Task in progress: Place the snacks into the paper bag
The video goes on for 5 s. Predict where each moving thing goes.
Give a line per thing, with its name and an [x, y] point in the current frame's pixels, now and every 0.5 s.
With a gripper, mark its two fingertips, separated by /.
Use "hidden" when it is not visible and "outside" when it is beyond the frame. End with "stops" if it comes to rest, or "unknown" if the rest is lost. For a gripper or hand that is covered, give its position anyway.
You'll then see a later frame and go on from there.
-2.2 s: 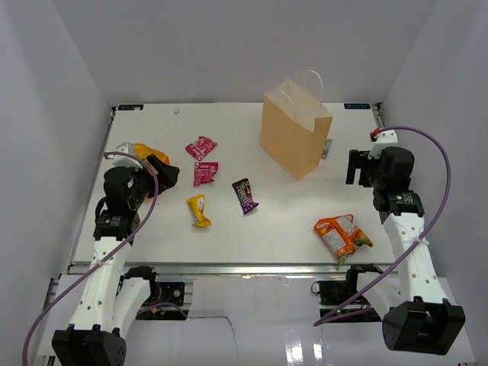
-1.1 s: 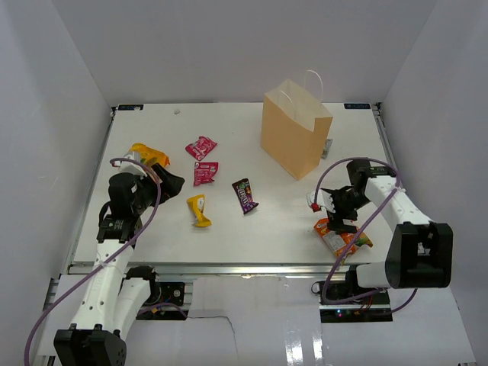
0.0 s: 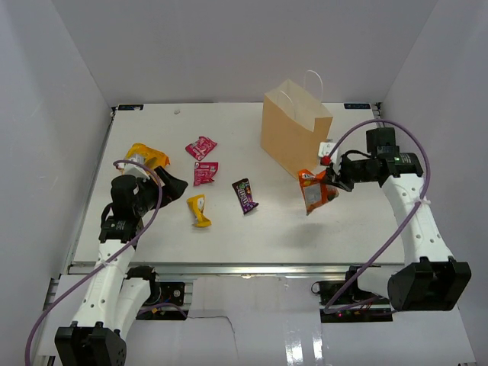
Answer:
orange snack bag: [317, 191] [322, 103] [319, 73] [308, 82] hidden hidden hidden hidden hidden hidden hidden
small yellow candy packet: [199, 211] [199, 211] [199, 211] [199, 211] [199, 211] [203, 209] [232, 138] [267, 83] [289, 72] [292, 83] hidden
robot's left gripper: [168, 191]/[186, 183] [171, 192]/[188, 183] [174, 196]/[190, 186] [177, 205]/[192, 191] [182, 214]/[198, 201] [199, 209]/[204, 207] [224, 153]/[227, 152] [269, 69]/[271, 68] [291, 69]/[292, 67] [290, 86]/[297, 77] [271, 80]/[287, 75]
robot's right gripper: [321, 181]/[321, 181] [332, 97]/[332, 97] [326, 65]/[327, 64] [319, 83]/[324, 82] [306, 93]/[328, 83] [301, 137]/[321, 118] [316, 150]/[338, 134] [323, 173]/[344, 160] [323, 178]/[343, 166] [330, 171]/[350, 166] [344, 147]/[362, 153]

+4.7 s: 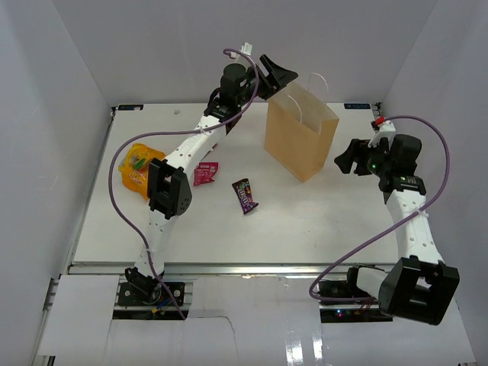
silver snack packet: hidden hidden hidden hidden hidden [351, 102] [335, 92] hidden hidden hidden hidden
dark purple candy packet: [245, 196] [245, 196] [245, 196] [245, 196] [245, 196] [245, 196] [245, 196] [245, 196] [245, 196] [245, 200] [254, 202]
robot's left gripper: [285, 83]/[297, 74] [235, 105]/[257, 104] [190, 205]/[211, 199] [192, 213]/[211, 204] [202, 212]/[221, 205] [208, 209]/[226, 202] [211, 213]/[229, 206] [219, 206]/[238, 196] [237, 197]/[255, 191] [243, 196]/[248, 195] [250, 203]/[254, 202]
robot's right gripper: [336, 159]/[354, 158] [340, 142]/[355, 152] [323, 145]/[334, 155] [322, 149]/[323, 150] [340, 130]/[341, 131] [366, 101]/[367, 100] [338, 94]/[339, 94] [313, 105]/[323, 103] [309, 138]/[330, 123] [306, 174]/[321, 156] [284, 198]/[299, 186]

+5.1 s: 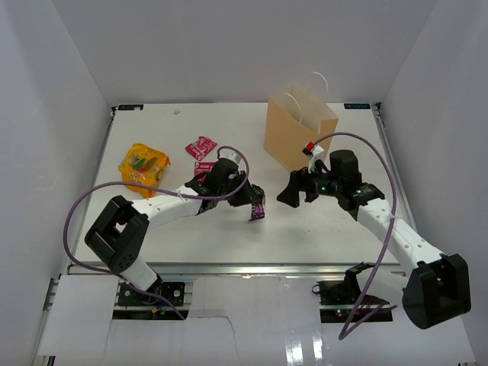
dark purple candy packet: [257, 203] [271, 194] [273, 191] [273, 172] [291, 108] hidden hidden hidden hidden hidden hidden
pink snack packet: [205, 173] [205, 173] [205, 173] [205, 173] [205, 173] [205, 173] [205, 173] [204, 174] [202, 175] [205, 184] [230, 195]
robot's left gripper: [256, 200]/[260, 199] [270, 191]/[273, 189] [271, 188]/[276, 185] [255, 177]/[270, 167] [214, 170]/[234, 163] [201, 189]/[221, 181] [195, 191]/[216, 179] [191, 180]/[213, 178] [197, 171]/[210, 173] [207, 182]/[212, 182] [239, 191]/[241, 190]
robot's right gripper: [277, 197]/[293, 188] [262, 203]/[279, 197] [267, 196]/[272, 195] [268, 186]/[270, 185] [287, 111]/[289, 107] [300, 92]/[304, 89] [299, 114]/[315, 101] [309, 147]/[328, 127] [309, 167]/[327, 147] [299, 196]/[305, 170] [284, 219]/[283, 193]

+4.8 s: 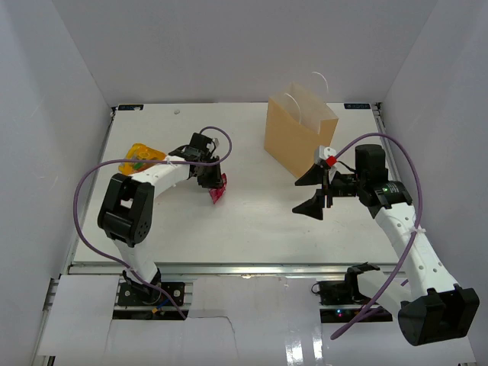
pink snack packet: [217, 188] [243, 202] [247, 212] [247, 210] [246, 208] [252, 191] [274, 137] [306, 81] hidden hidden hidden
robot's left gripper: [220, 187]/[224, 186] [247, 199]/[249, 198] [253, 209]/[253, 208] [254, 208]/[254, 207] [254, 204]/[256, 202] [239, 181]/[246, 180] [215, 163]/[231, 161] [192, 165]/[212, 155] [195, 160]/[216, 152] [189, 155]/[209, 156] [192, 143]/[206, 147]
robot's right gripper: [292, 208]/[294, 183] [278, 224]/[271, 196] [264, 212]/[253, 187] [257, 213]/[249, 197] [255, 209]/[254, 205] [261, 199]/[261, 197] [277, 144]/[278, 142] [308, 84]/[310, 83] [306, 107]/[311, 105] [300, 128]/[322, 108] [303, 157]/[323, 135]

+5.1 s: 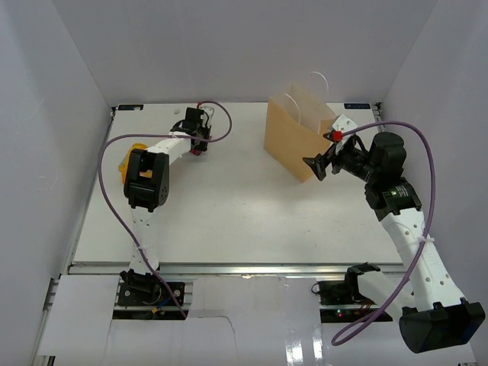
pink snack packet: [200, 145] [204, 152] [207, 160] [205, 161] [204, 163] [205, 166] [216, 186] [227, 197] [229, 196] stops
robot's left gripper: [196, 145]/[203, 147] [203, 153]/[205, 153] [209, 169]/[209, 169] [199, 157]/[218, 155] [196, 156]/[215, 156] [203, 160]/[212, 160] [218, 180]/[221, 180] [229, 189]/[230, 188] [233, 187]/[233, 187] [233, 185]/[233, 185] [232, 183]/[235, 182]
robot's right gripper: [304, 157]/[323, 135] [301, 169]/[318, 144] [290, 198]/[297, 174] [281, 201]/[288, 181] [283, 201]/[291, 181] [282, 203]/[289, 182] [267, 221]/[262, 194] [246, 207]/[243, 182] [231, 201]/[225, 177] [233, 199]/[227, 177] [235, 190]/[233, 182]

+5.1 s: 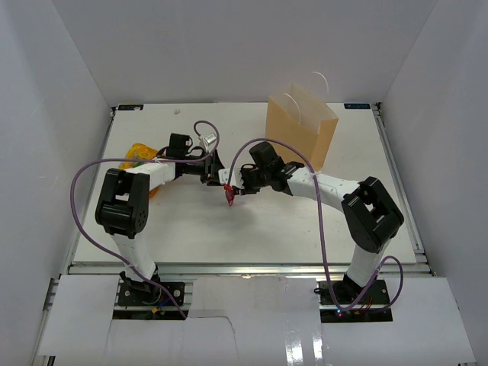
pink snack packet: [230, 193] [231, 180] [255, 148] [297, 111] hidden hidden hidden hidden hidden hidden hidden
large yellow snack pouch: [143, 169] [143, 169] [143, 169] [143, 169] [143, 169] [143, 169] [143, 169] [143, 167] [152, 159] [179, 158] [198, 157]
robot's left gripper: [232, 184]/[235, 181] [215, 163]/[227, 160] [155, 149]/[177, 140] [143, 180]/[157, 160] [147, 201]/[156, 178] [155, 197]/[155, 173] [154, 194]/[150, 176] [146, 183]/[145, 182] [148, 163]/[148, 163] [176, 157]/[176, 157] [193, 156]/[193, 156]
robot's right gripper: [235, 190]/[234, 182] [233, 194]/[233, 189] [270, 109]/[274, 105] [315, 93]/[320, 93] [296, 112]/[320, 109] [291, 141]/[309, 122] [293, 154]/[309, 135] [296, 158]/[311, 138] [297, 165]/[311, 144] [277, 204]/[277, 174] [241, 190]/[247, 162]

